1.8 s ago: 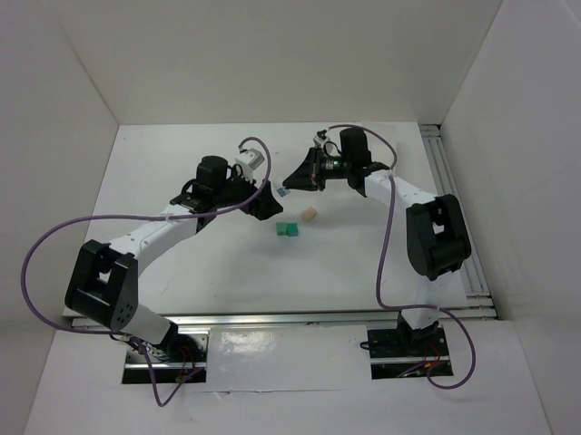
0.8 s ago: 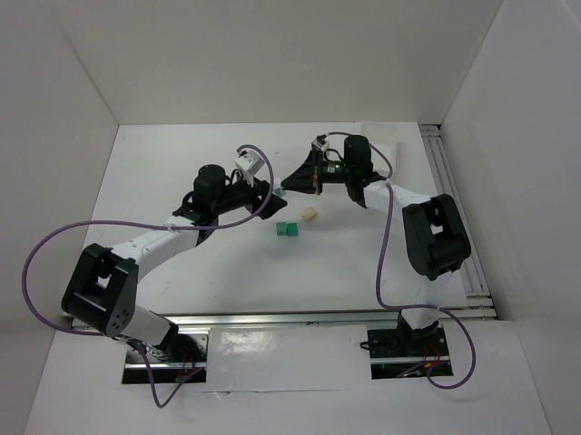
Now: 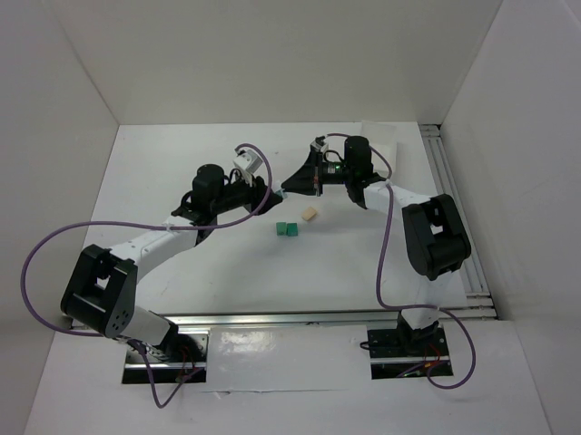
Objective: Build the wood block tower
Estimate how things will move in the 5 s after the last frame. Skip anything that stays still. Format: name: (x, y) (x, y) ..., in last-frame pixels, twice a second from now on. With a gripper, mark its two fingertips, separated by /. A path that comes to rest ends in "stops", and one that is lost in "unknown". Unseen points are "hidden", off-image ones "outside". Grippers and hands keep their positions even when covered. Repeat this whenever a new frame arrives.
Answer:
white and blue block: (279, 191) (282, 179) (284, 186) (282, 203) (284, 206) (288, 208) (288, 208) hidden hidden hidden hidden
robot's left gripper: (276, 192)/(283, 199) (277, 185)/(284, 191) (280, 187)/(289, 191) (273, 204)/(282, 209) (270, 202)/(287, 211) (236, 176)/(262, 183) (194, 194)/(221, 192) stops
robot's right gripper: (281, 187)/(282, 188) (294, 175)/(301, 187) (340, 179)/(354, 191) (347, 183)/(361, 195) (345, 188)/(361, 200) (307, 207)/(331, 213) (278, 217)/(306, 220) (274, 220)/(301, 223) (275, 224)/(299, 226) stops

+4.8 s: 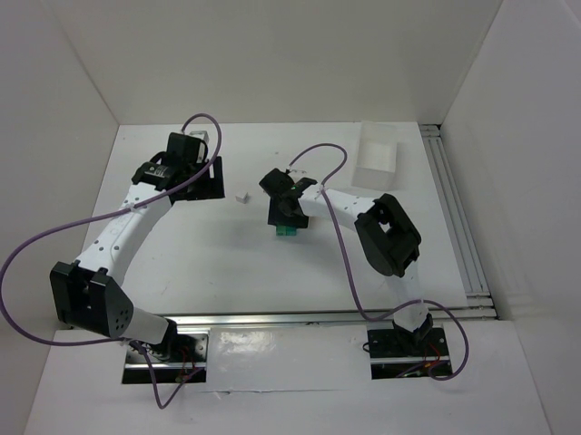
white and blue block: hidden hidden hidden hidden hidden hidden (288, 208) (288, 208) (290, 208) (290, 204) (282, 227)
robot's right gripper: (277, 224)/(297, 226) (277, 224)/(297, 226) (276, 226)/(298, 227) (275, 229)/(295, 229) (275, 229)/(295, 229) (269, 221)/(296, 220) (275, 192)/(302, 190) (278, 203)/(301, 200) (282, 205)/(295, 203) (282, 201)/(297, 200) (274, 224)/(289, 224)

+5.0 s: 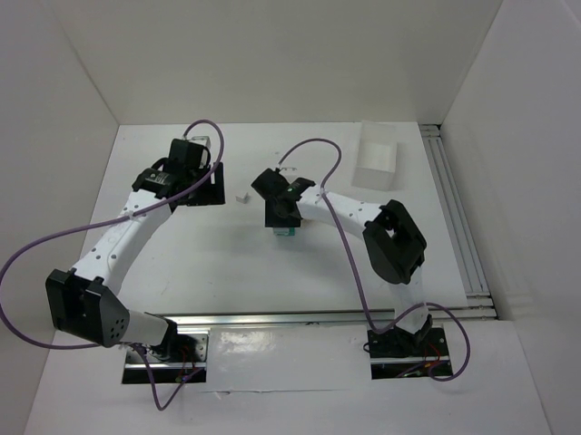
robot's left gripper: (196, 199)/(222, 198) (196, 199)/(222, 198) (196, 199)/(222, 198) (196, 199)/(222, 198) (195, 199)/(222, 198) (196, 199)/(222, 198) (196, 199)/(222, 198) (196, 199)/(222, 198) (196, 199)/(222, 198) (196, 199)/(222, 198) (181, 200)/(208, 194)
robot's right gripper: (274, 224)/(289, 224) (275, 220)/(290, 221) (275, 219)/(290, 220) (276, 219)/(291, 220) (277, 221)/(291, 221) (277, 221)/(291, 221) (277, 220)/(291, 221) (277, 219)/(292, 220) (277, 220)/(293, 220) (270, 214)/(294, 215) (242, 191)/(265, 185)

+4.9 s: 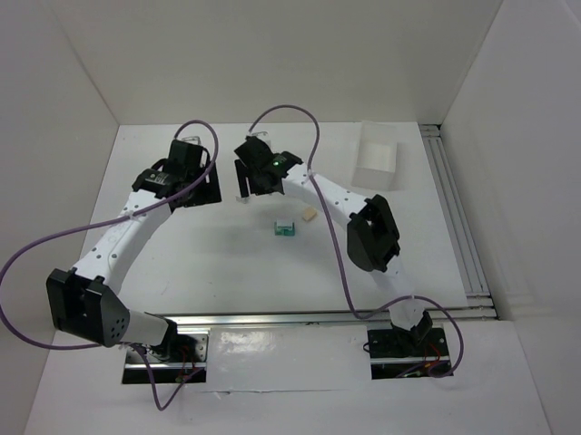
small white cube with red cross: (241, 197) (241, 197) (245, 199) (252, 204) (254, 206) (255, 204) (260, 206) (259, 207) (260, 207) (268, 209) (266, 202)
robot's left gripper: (188, 201)/(215, 197) (165, 199)/(192, 188) (167, 199)/(193, 189) (168, 203)/(194, 193) (169, 205)/(195, 195) stops
robot's right gripper: (248, 192)/(271, 187) (239, 193)/(261, 187) (238, 189)/(262, 185) (247, 193)/(269, 189) (240, 195)/(262, 190) (248, 198)/(270, 193) (256, 200)/(278, 194) (251, 211)/(272, 205) (253, 205)/(273, 199) (267, 207)/(287, 200) (257, 200)/(281, 195)

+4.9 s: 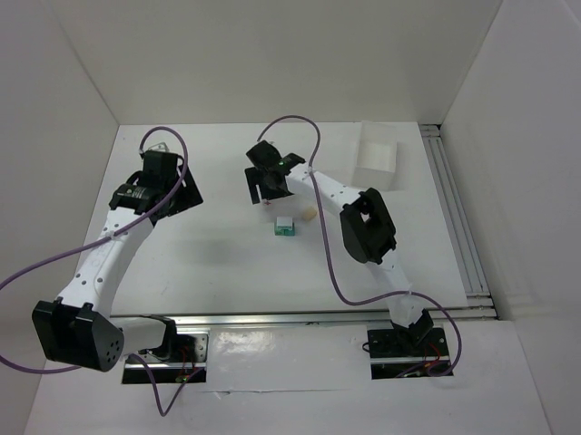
small white cube with red cross: (266, 202) (267, 202) (267, 202) (269, 200) (276, 205) (284, 212) (287, 216) (286, 219) stops
robot's right gripper: (259, 201)/(282, 196) (259, 200)/(279, 198) (260, 200)/(274, 199) (264, 197)/(273, 196) (278, 172)/(289, 172) (283, 203)/(293, 203) (281, 211)/(292, 211) (279, 213)/(290, 213) (279, 216)/(290, 216) stops

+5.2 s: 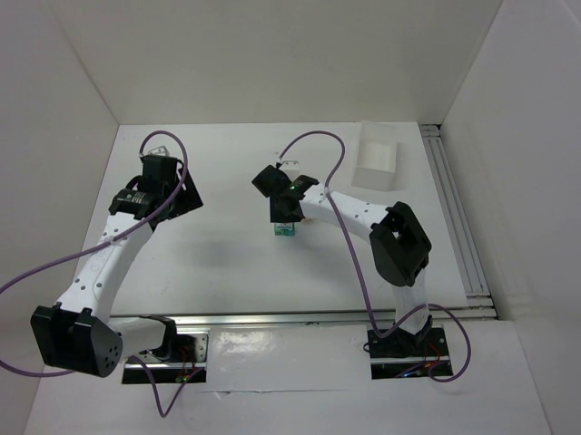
robot's right gripper: (279, 218)/(290, 218) (276, 219)/(294, 218) (268, 203)/(294, 201) (275, 209)/(296, 208) (275, 213)/(294, 212) (274, 213)/(292, 213) (274, 214)/(291, 213) (273, 215)/(291, 214) (273, 216)/(290, 215) (271, 216)/(294, 215) (284, 185)/(310, 187)

